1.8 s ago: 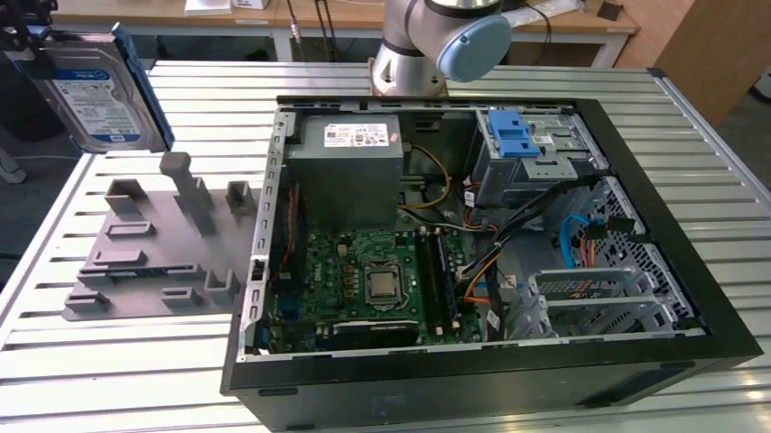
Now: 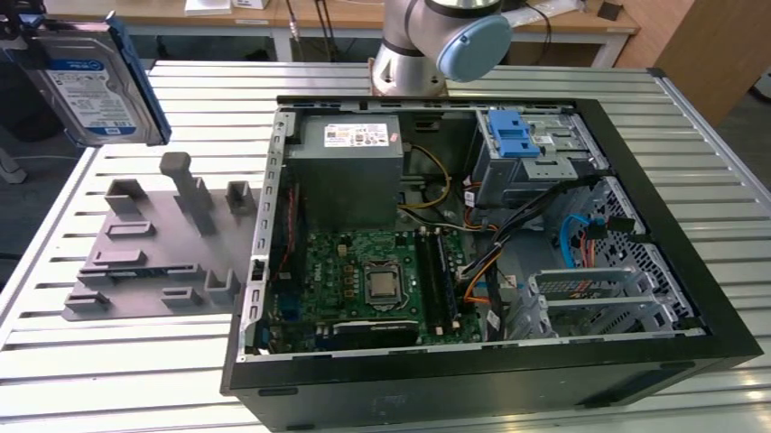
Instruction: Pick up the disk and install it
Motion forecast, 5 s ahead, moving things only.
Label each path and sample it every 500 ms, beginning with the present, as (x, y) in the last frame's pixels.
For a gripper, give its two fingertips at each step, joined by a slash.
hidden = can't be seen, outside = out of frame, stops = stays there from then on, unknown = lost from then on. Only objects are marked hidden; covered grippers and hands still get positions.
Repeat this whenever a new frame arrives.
hard disk in blue caddy: (95, 84) (93, 81) (91, 76) (89, 71) (86, 65) (80, 57) (75, 48) (70, 40) (67, 36) (64, 33) (62, 30)
gripper: (56, 59)/(45, 73) (54, 56)/(43, 70) (51, 52)/(39, 66) (46, 44)/(34, 59) (42, 37)/(29, 51) (35, 28)/(22, 42) (29, 18)/(15, 32) (21, 5)/(6, 19) (17, 0)/(2, 14) (13, 3)/outside (12, 5)/outside

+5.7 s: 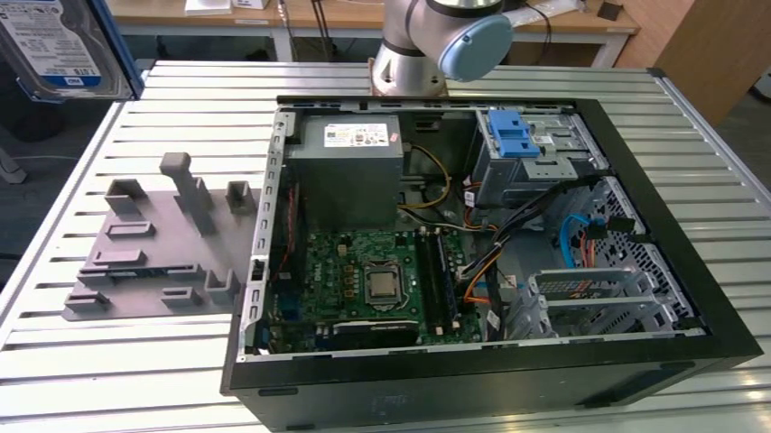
hard disk in blue caddy: (59, 26) (55, 20) (48, 12) (43, 5) (40, 3) (36, 6) (39, 7) (46, 8) (54, 8) (58, 8) (61, 8)

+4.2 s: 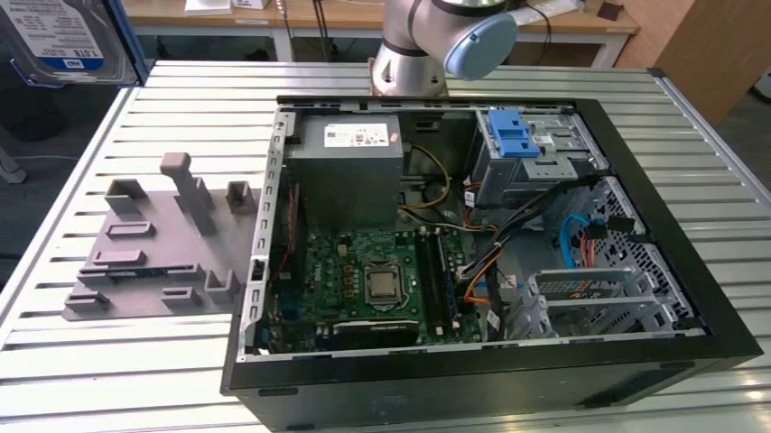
hard disk in blue caddy: (57, 8) (60, 8) (63, 8) (66, 8) (69, 8) (71, 8) (74, 8) (76, 8) (79, 8) stops

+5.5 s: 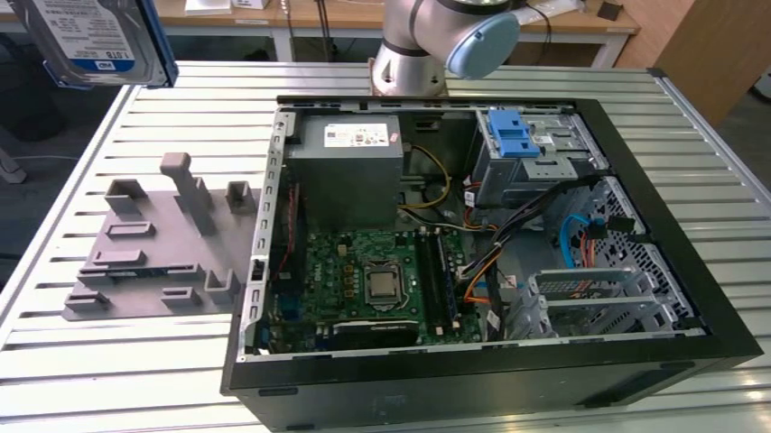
hard disk in blue caddy: (88, 8) (93, 9) (97, 9) (102, 9) (106, 10) (108, 11) (113, 14) (121, 17) (128, 20) (134, 22) (141, 24)

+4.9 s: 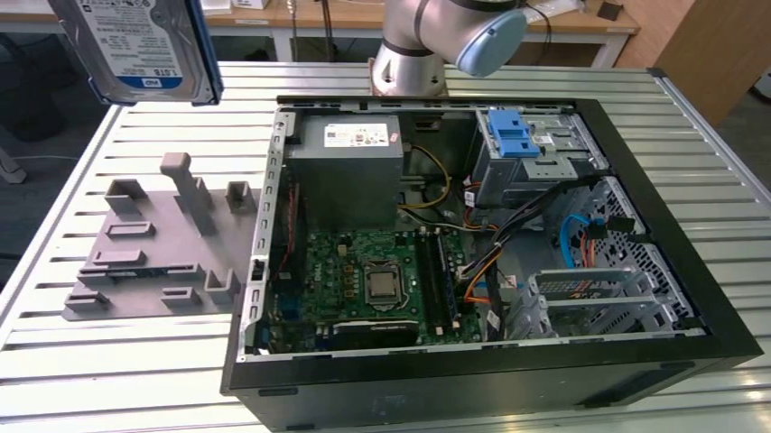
hard disk in blue caddy: (140, 24) (148, 25) (156, 26) (164, 27) (173, 28) (184, 29) (194, 30) (208, 31) (222, 33) (234, 34) (245, 37)
gripper: outside outside outside outside outside outside outside outside outside/(161, 1) outside/(178, 4) outside/(190, 6)

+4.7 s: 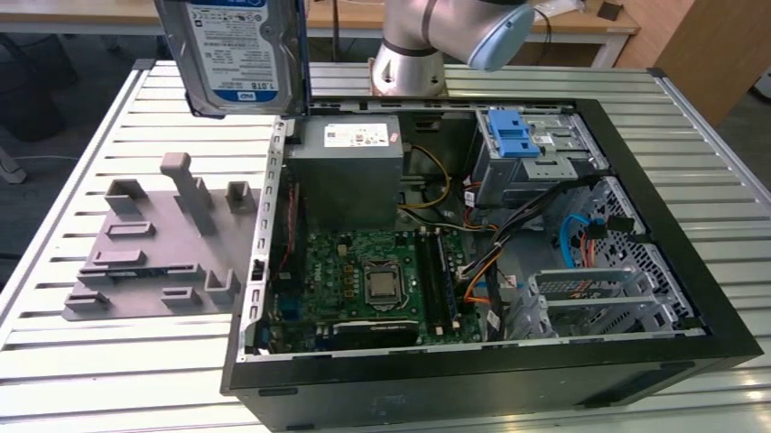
hard disk in blue caddy: (239, 35) (249, 38) (260, 41) (270, 43) (281, 46) (289, 49) (297, 52) (305, 55) (313, 58) (320, 60) (327, 62)
gripper: outside/(182, 5) outside/(196, 7) outside/(212, 9) outside/(225, 11) outside/(232, 15) (240, 3)/(235, 20) (261, 6)/(256, 24) (267, 8)/(263, 25) (271, 9)/(267, 26) (275, 10)/(271, 28) (278, 12)/(275, 30)

